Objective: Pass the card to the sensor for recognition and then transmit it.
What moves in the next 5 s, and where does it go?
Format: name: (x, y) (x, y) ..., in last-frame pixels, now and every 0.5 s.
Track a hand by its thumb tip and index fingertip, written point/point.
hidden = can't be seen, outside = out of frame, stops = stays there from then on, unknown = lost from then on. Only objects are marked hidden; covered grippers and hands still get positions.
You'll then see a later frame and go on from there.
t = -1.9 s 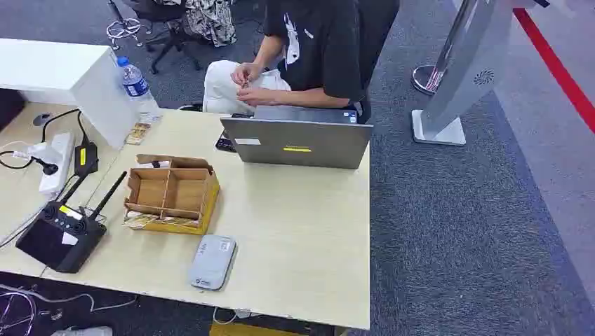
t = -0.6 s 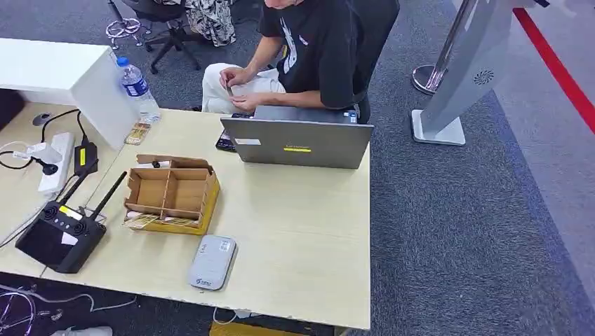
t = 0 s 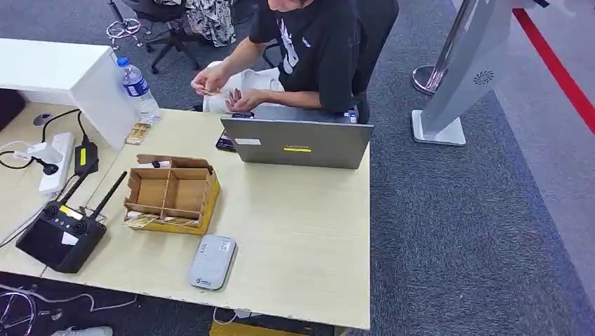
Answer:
gold card: (212, 92) (172, 107) (137, 136) (141, 146) (171, 121) (202, 181) (216, 224) (200, 269) (209, 261) (146, 142) (114, 101)
robot hand: outside (67, 202)/(21, 190) (124, 167)/(78, 116) (158, 146)/(133, 82) (165, 127)/(168, 114) (195, 191)/(198, 177) (209, 234)/(212, 220) (196, 274)/(201, 263) (203, 268)/(209, 256) (139, 152)/(141, 140) (108, 112)/(107, 98)
human hand on the left: (208, 89)/(197, 89) (173, 102)/(161, 101) (139, 128)/(130, 130) (144, 140)/(129, 141) (162, 107)/(151, 100) (165, 88)/(158, 93) (189, 127)/(183, 128) (188, 124)/(181, 125) (187, 124)/(181, 125) (144, 106)/(143, 120) (114, 93)/(103, 92)
human hand on the right: (236, 90)/(228, 96) (229, 99)/(230, 91) (228, 97)/(230, 89) (230, 98)/(232, 91) (229, 97)/(231, 91) (231, 97)/(232, 100) (238, 87)/(235, 94) (245, 82)/(242, 89) (245, 83)/(242, 91) (239, 89)/(237, 95) (236, 90)/(236, 96)

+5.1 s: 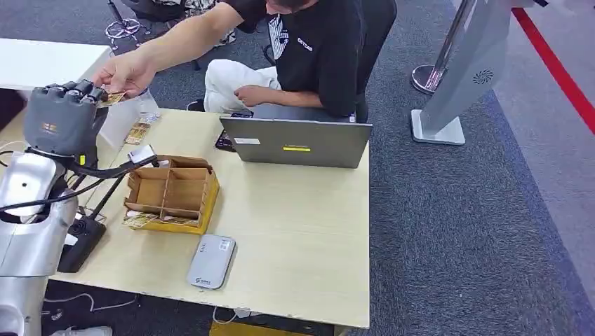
gold card: (110, 98) (174, 90) (239, 82) (237, 82) hidden (233, 87) stops
robot hand: (104, 109)/(103, 95) (137, 174)/(146, 147) (169, 239)/(189, 199) (153, 262)/(174, 219) (160, 252)/(178, 213) (175, 243)/(192, 201) (179, 237)/(191, 205) (180, 232)/(187, 213) (178, 218)/(183, 206) (176, 159)/(179, 147) (162, 147)/(142, 127)
human hand on the left: (110, 91)/(96, 85) (169, 86)/(161, 86) (229, 82)/(226, 86) (229, 81)/(227, 86) (164, 162)/(142, 161) (153, 160)/(142, 156) (151, 160)/(142, 155) (151, 160)/(142, 154) (154, 157)/(145, 152) (165, 142)/(158, 144) (179, 124)/(173, 128)
human hand on the right: (236, 90)/(236, 96) (239, 84)/(235, 91) (242, 79)/(233, 86) (242, 80)/(233, 86) (231, 92)/(231, 96) stops

